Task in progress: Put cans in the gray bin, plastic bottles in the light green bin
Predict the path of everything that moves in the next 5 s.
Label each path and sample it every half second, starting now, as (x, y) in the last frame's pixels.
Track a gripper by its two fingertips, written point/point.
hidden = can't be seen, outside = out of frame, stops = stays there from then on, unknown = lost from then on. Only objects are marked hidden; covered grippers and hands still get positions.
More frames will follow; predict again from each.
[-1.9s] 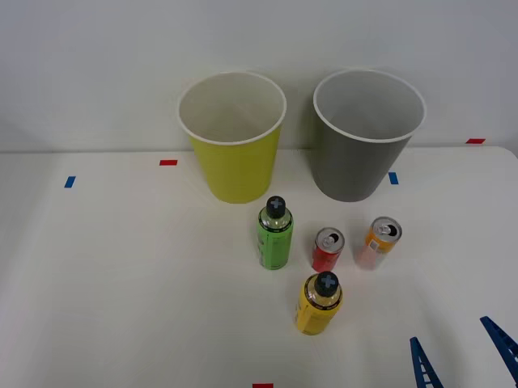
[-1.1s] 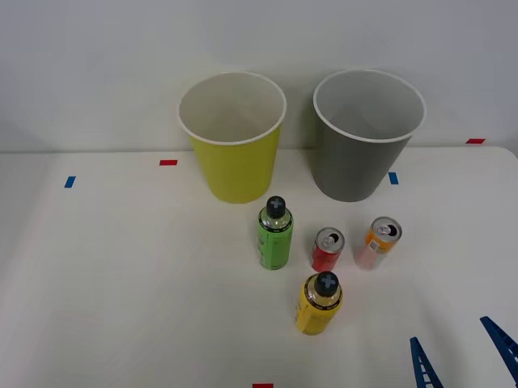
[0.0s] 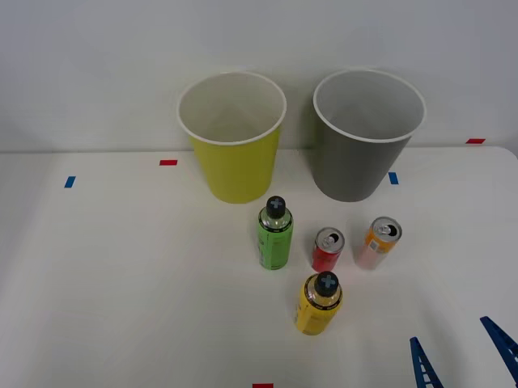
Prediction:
robot's right gripper: (418, 344)/(483, 325) (418, 344)/(483, 325) (418, 344)/(483, 325) (418, 344)/(483, 325) (418, 344)/(483, 325) (418, 344)/(483, 325) (413, 342)/(471, 329) (393, 320)/(451, 309) (393, 316)/(451, 305) (392, 305)/(449, 295) (376, 281)/(428, 273)

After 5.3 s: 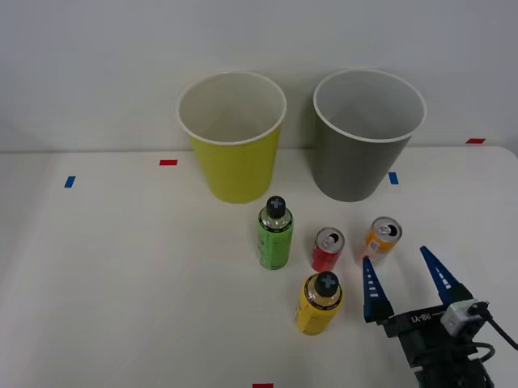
orange and pink can: (378, 243) (378, 243) (378, 243) (378, 243) (378, 243) (378, 243) (378, 243) (376, 241) (383, 239) (401, 219) (413, 159)
robot's right gripper: (369, 263)/(422, 255) (368, 257)/(421, 249) (361, 246)/(412, 240) (349, 236)/(398, 228) (347, 231)/(395, 223) (346, 231)/(395, 223) (350, 232)/(395, 223) (366, 229)/(374, 227) (368, 228)/(369, 228) (405, 222)/(406, 222) (446, 164)/(448, 165)

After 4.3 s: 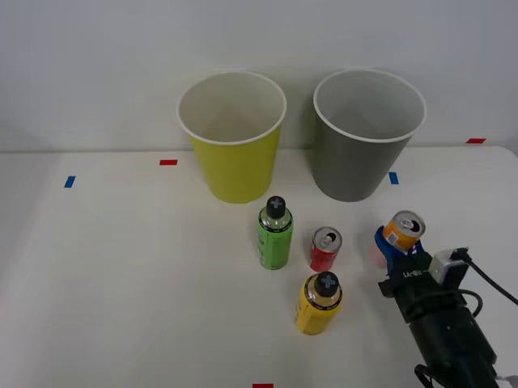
orange and pink can: (397, 239) (409, 179) (421, 119) (431, 61) (408, 46) (395, 52) (371, 103) hidden hidden hidden hidden
robot's right gripper: (385, 227)/(387, 227) (434, 189)/(435, 189) (442, 114)/(443, 114) (429, 47)/(430, 48) (407, 33)/(408, 33) (389, 41)/(391, 41) (375, 41)/(400, 43) (359, 42)/(413, 47) (362, 45)/(415, 49) (374, 40)/(429, 43) (431, 113)/(490, 118)

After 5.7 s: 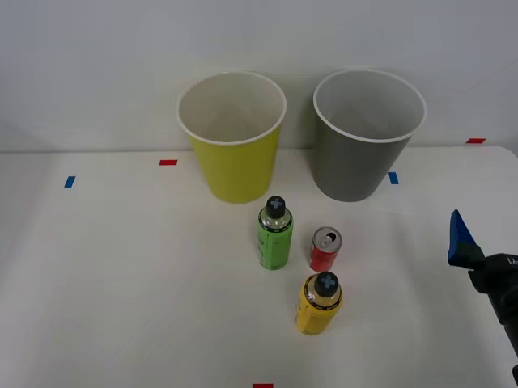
robot's right gripper: (460, 216)/outside (455, 267)/outside (440, 280)/(500, 295) (437, 286)/(490, 301) (427, 309)/(471, 308) (418, 319)/(466, 310) (422, 316)/(471, 307) (424, 309)/(476, 297) (413, 300)/(460, 292) (416, 300)/(464, 294) (416, 304)/(470, 295)

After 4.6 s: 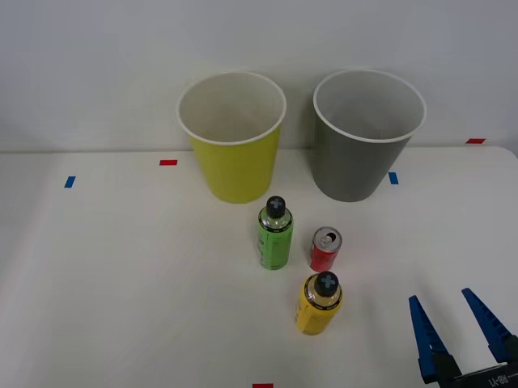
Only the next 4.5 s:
robot's right gripper: (416, 302)/(464, 295) (416, 303)/(473, 295) (422, 305)/(482, 298) stops

